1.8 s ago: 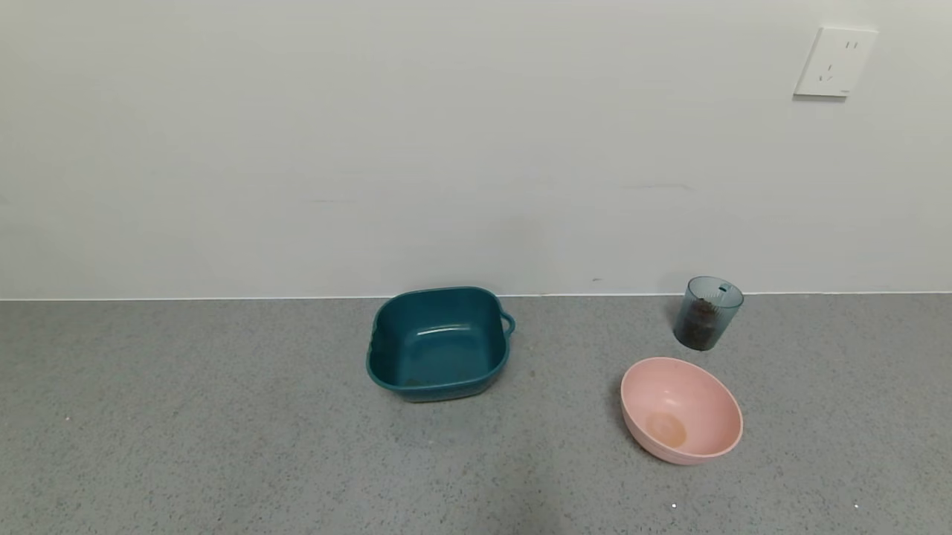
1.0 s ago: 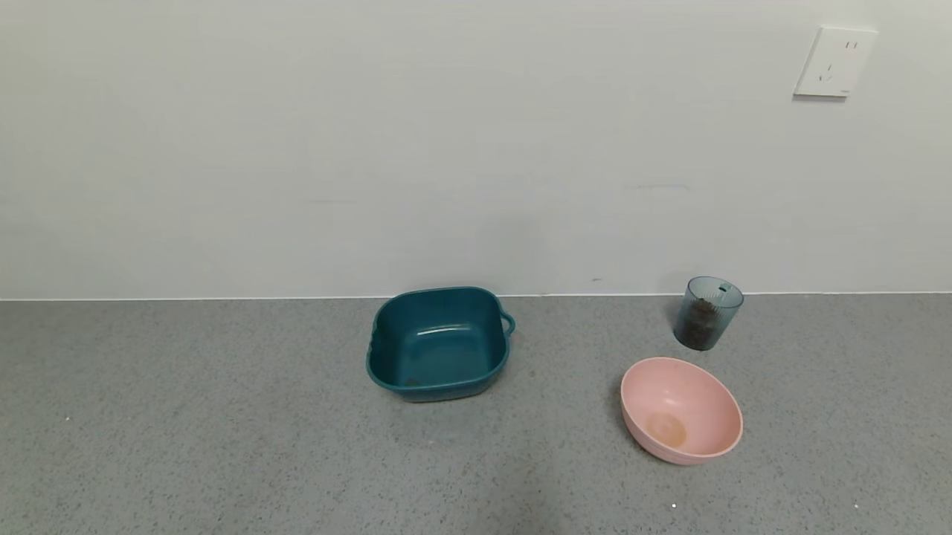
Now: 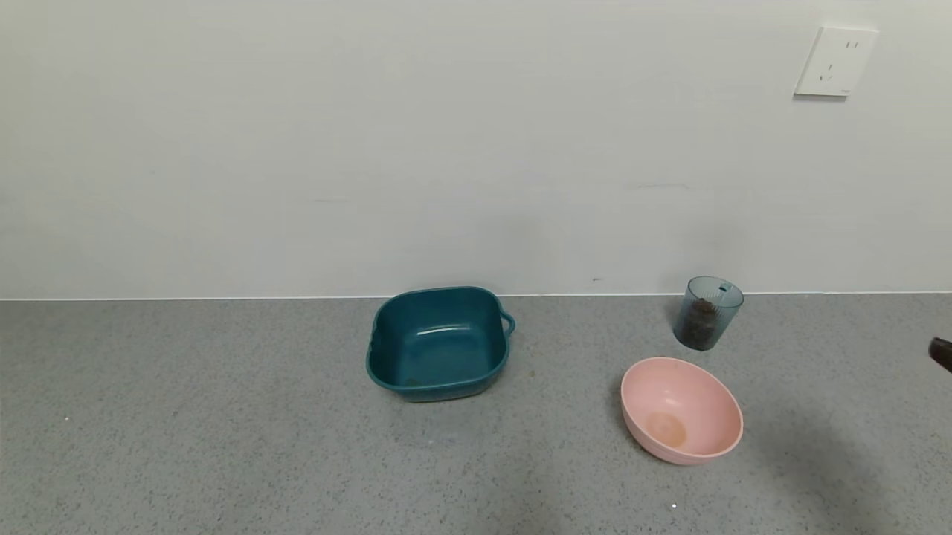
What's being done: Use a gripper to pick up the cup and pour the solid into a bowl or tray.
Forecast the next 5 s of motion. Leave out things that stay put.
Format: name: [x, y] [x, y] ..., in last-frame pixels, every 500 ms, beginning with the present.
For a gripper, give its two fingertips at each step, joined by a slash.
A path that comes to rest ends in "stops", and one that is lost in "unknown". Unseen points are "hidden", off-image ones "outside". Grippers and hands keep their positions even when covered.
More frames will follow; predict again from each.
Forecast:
robot's right gripper: [941, 348]/outside [801, 333]/[883, 329] [749, 346]/[821, 344] [713, 329]/[779, 332] [697, 328]/[759, 332] [689, 318]/[748, 323] [681, 313]/[738, 318] stops

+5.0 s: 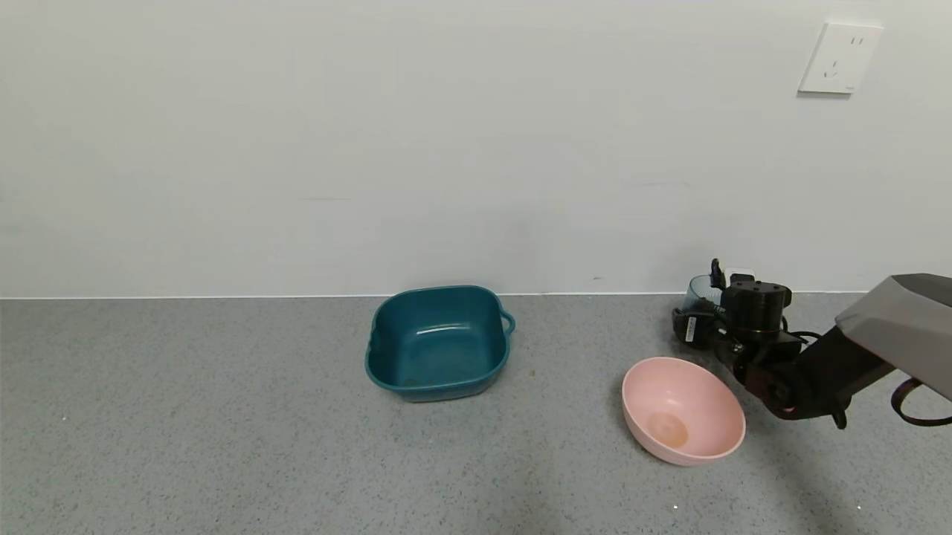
translucent blue cup: [708, 314] [708, 314] [708, 314] [711, 314] [711, 314] [715, 314] [729, 301] [750, 291] [772, 285] [767, 312] [764, 336]
brown coffee beans: [701, 322] [701, 322] [701, 322] [703, 322] [704, 322] [708, 322] [722, 311] [745, 302] [768, 299] [767, 326] [767, 349]
robot's right gripper: [678, 311]/[734, 317] [679, 309]/[735, 315] [679, 312]/[735, 318] [680, 310]/[732, 316] [683, 312]/[727, 317] [688, 312]/[732, 317] [701, 299]/[747, 303] [717, 291]/[767, 290] [741, 292]/[797, 284] [738, 322]/[793, 304] [744, 360]/[791, 326]

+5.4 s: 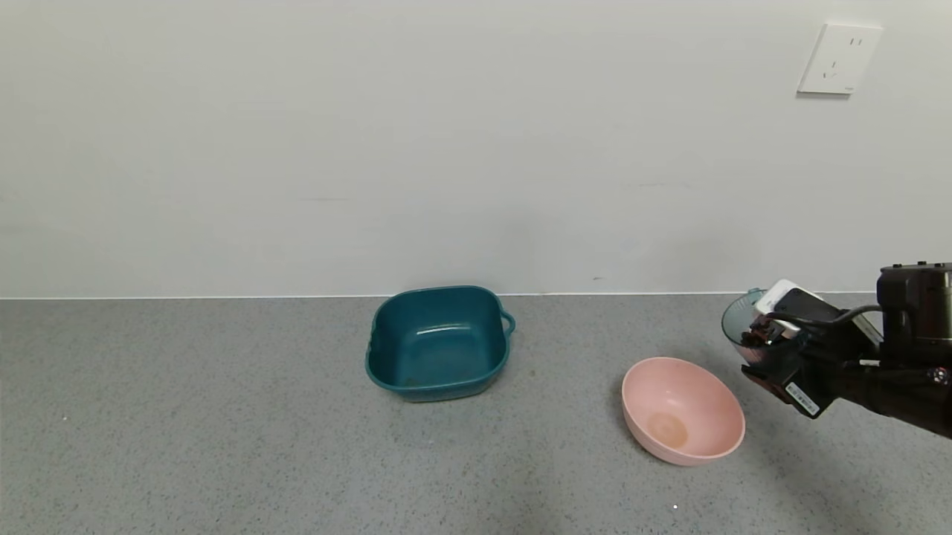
translucent blue cup: [769, 337] [772, 341] [769, 352] [762, 359] [753, 360] [743, 360] [738, 361] stops
brown coffee beans: [772, 349] [776, 353] [772, 366] [763, 371] [753, 373] [742, 374] [733, 377] [718, 387] [693, 406] [671, 423] [668, 425]
robot's right gripper: [753, 366]/[794, 324] [765, 372]/[796, 322] [768, 378]/[791, 323] [773, 385]/[788, 328] [774, 387]/[779, 329] [764, 381]/[765, 326] [766, 384]/[761, 328] [769, 377]/[759, 322] [766, 380]/[753, 326] stops

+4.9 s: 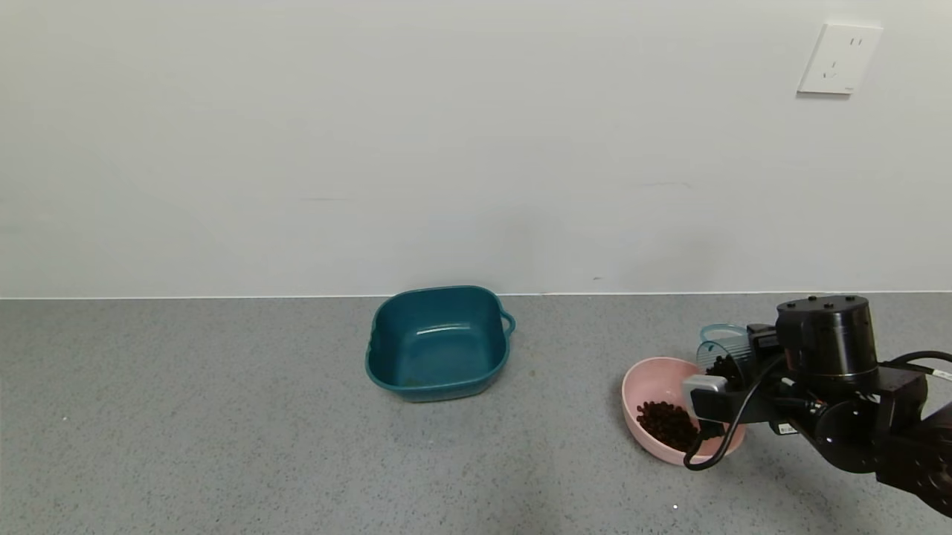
translucent blue cup: [736, 364] [736, 365] [738, 364] [739, 362] [742, 360] [748, 354] [755, 347] [760, 338] [763, 326] [765, 314] [765, 312]
robot's right gripper: [768, 385]/[755, 330] [769, 387]/[756, 332] [769, 387]/[756, 332] [771, 389]/[759, 333] [765, 385]/[767, 330] [751, 388]/[768, 334] [744, 382]/[773, 333] [743, 367]/[785, 325] [735, 341]/[788, 313] [727, 322]/[784, 309] [724, 315]/[780, 316]

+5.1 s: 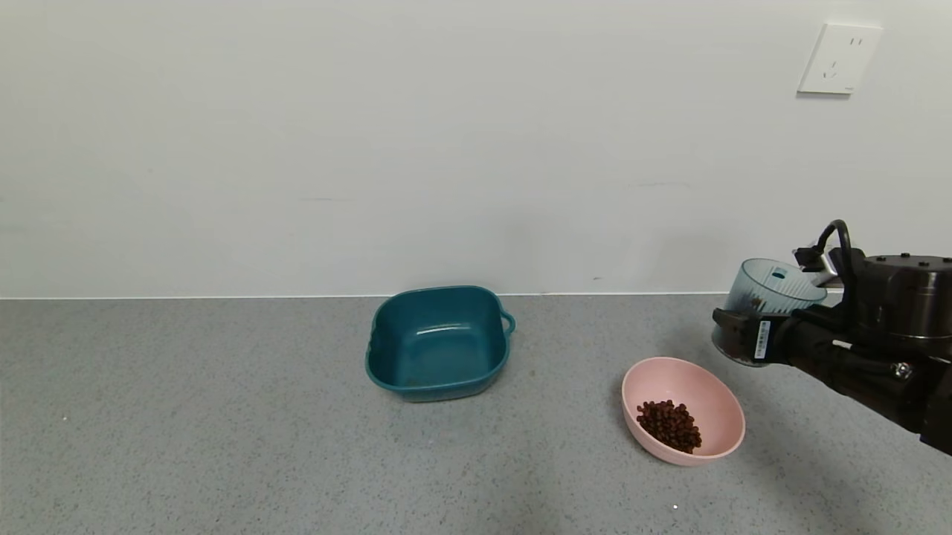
translucent blue cup: [765, 312] [751, 297] [748, 288] [755, 304] [756, 312] stops
robot's right gripper: [723, 314]/[779, 316] [712, 297]/[766, 300] [713, 289]/[763, 292] [726, 307]/[774, 311] [730, 312]/[777, 316] [728, 313]/[773, 318] [727, 315]/[771, 320] [724, 315]/[774, 321] [724, 315]/[779, 321] [724, 320]/[781, 325] [737, 319]/[799, 320]

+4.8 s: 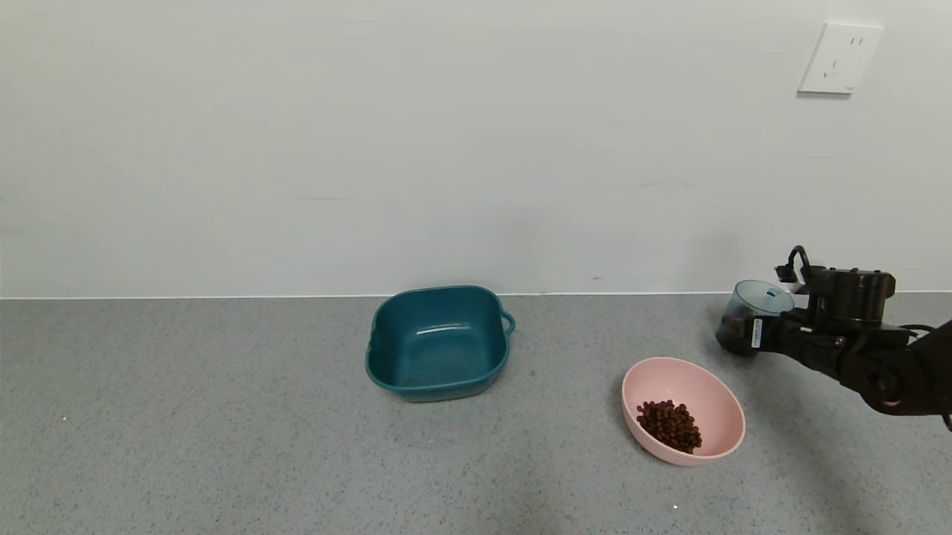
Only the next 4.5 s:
robot's right gripper: [729, 319]/[788, 323] [746, 324]/[811, 322] [778, 341]/[847, 336] [853, 383]/[929, 370] outside outside outside [893, 485]/outside outside outside

